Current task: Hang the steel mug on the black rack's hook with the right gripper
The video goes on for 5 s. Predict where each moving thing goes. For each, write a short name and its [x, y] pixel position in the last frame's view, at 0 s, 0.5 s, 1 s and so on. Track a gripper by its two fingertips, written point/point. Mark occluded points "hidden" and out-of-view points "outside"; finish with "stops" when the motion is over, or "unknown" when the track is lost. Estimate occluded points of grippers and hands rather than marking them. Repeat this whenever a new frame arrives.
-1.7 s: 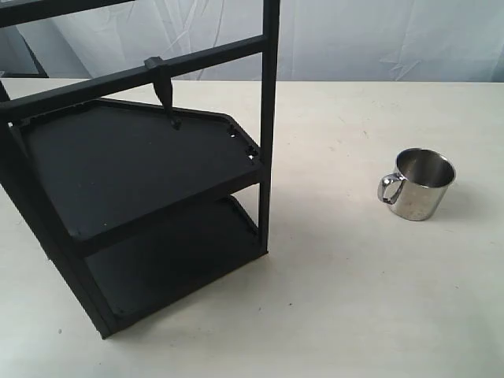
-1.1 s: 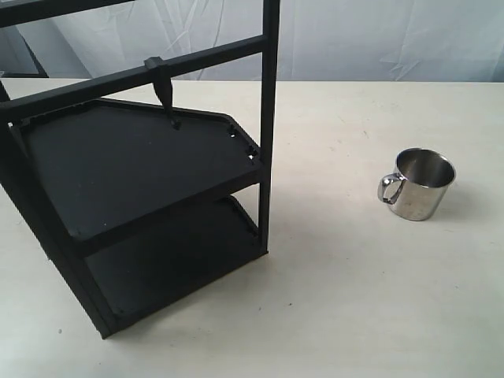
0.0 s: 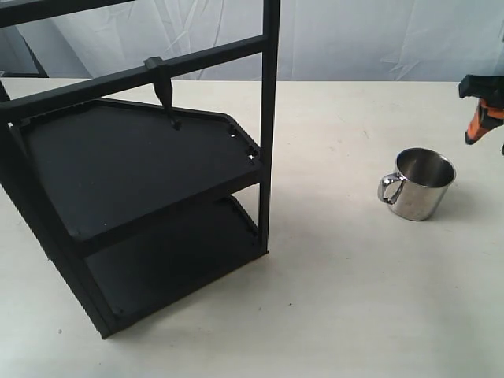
steel mug: [419, 184] [419, 184] [415, 183] [383, 162] [322, 156] [269, 163] [228, 156] [203, 153] [195, 139] [199, 137] [204, 140]
black rack with hook: [139, 175] [139, 175] [139, 175] [139, 175] [139, 175] [139, 175] [139, 175] [136, 171] [133, 164] stops
robot's right gripper: [465, 141]/outside [425, 162]/[461, 170] [429, 179]/[443, 182] [412, 181]/[414, 181] [366, 168]/[367, 168] [290, 183]/[292, 184] [269, 173]/[271, 174] [242, 178]/[244, 180] [230, 169]/[232, 171] [238, 171]/[240, 174] [241, 174]/[243, 177]

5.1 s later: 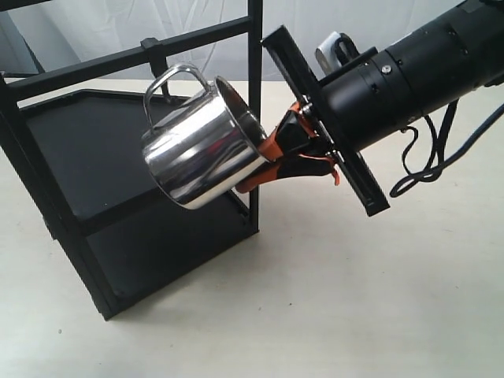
steel mug: [205, 140] [198, 139] [202, 148] [206, 158] [202, 158] [194, 153] stops
robot's right gripper: [241, 176]/[243, 179] [230, 174]/[232, 177] [231, 185]/[233, 188] [238, 192]/[241, 196] [232, 183]/[263, 220] [270, 166]/[303, 198] [384, 106]/[384, 106] [392, 95]/[392, 95] [396, 92]/[396, 92] outside outside

